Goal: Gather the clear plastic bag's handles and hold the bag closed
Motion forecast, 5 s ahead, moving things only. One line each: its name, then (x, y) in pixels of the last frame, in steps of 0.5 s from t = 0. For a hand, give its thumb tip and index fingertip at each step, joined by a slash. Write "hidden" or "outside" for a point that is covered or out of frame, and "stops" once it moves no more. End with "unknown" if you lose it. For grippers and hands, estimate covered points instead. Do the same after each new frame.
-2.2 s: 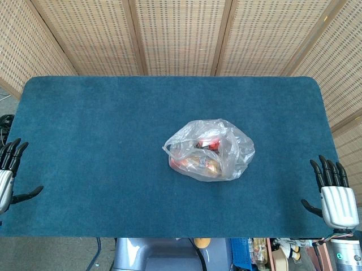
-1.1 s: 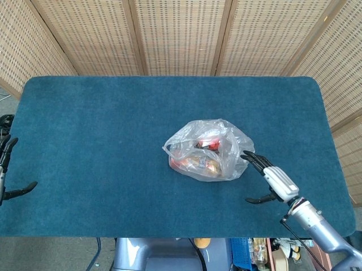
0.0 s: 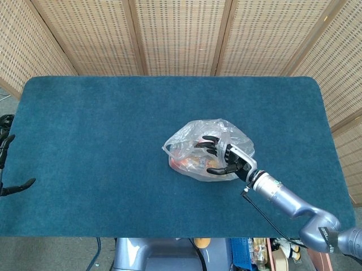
left robot hand: (35, 179)/(15, 135) (41, 177)/(23, 134) (73, 163)/(73, 126) (132, 157)/(144, 130) (157, 154)/(172, 134) (163, 153)/(176, 137) (171, 153)/(179, 142) (171, 147)/(178, 137) (168, 139)/(173, 129) (164, 133)/(169, 122) (164, 132)/(170, 110)
right robot hand: (207, 170)/(195, 146) (209, 155)/(199, 158) (219, 160)/(205, 162) (222, 154)/(209, 156) (226, 147)/(213, 150) (229, 144)/(214, 147) (230, 144)/(215, 147) (231, 144)/(217, 148) (228, 145)/(216, 149) (223, 145)/(214, 150) (221, 145)/(212, 150)

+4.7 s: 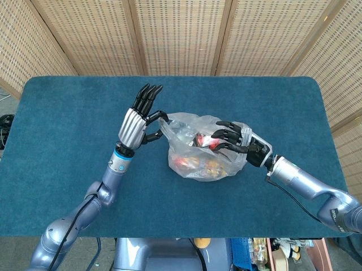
left robot hand: (162, 132)/(167, 120) (165, 132)/(171, 104) (169, 134)/(178, 101) (175, 133)/(188, 102) (179, 130)/(195, 99) (183, 128)/(199, 97) (185, 129)/(202, 97) (186, 129)/(204, 97) (188, 129)/(206, 97) (187, 128)/(205, 93) (186, 127)/(203, 90)
right robot hand: (222, 145)/(213, 150) (220, 145)/(211, 150) (216, 143)/(208, 148) (209, 140)/(200, 145) (203, 141)/(192, 143) (200, 144)/(188, 142) (193, 143)/(185, 140) (188, 140)/(183, 137) (186, 137)/(178, 135) (185, 139)/(173, 136) (184, 141)/(172, 139)

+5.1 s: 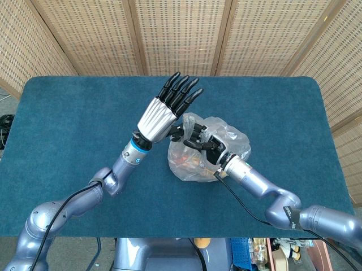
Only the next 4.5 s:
clear plastic bag with snacks: (208, 148) (208, 148) (209, 148) (209, 148) (210, 148) (209, 146) (207, 143) (207, 142) stops
left robot hand: (186, 126)/(203, 89) (184, 124)/(201, 86) (182, 121)/(197, 85) (179, 119)/(190, 84) (161, 114)/(168, 77) (115, 111)/(112, 71) (78, 118)/(65, 78) (57, 126)/(33, 86) (49, 128)/(20, 88) (44, 137)/(18, 97)
right robot hand: (184, 142)/(172, 140) (184, 145)/(173, 144) (190, 140)/(181, 147) (194, 138)/(186, 147) (199, 135)/(191, 143) (202, 122)/(195, 133) (199, 115)/(202, 131) (197, 114)/(219, 134) (194, 117)/(222, 133) (215, 114)/(228, 128)

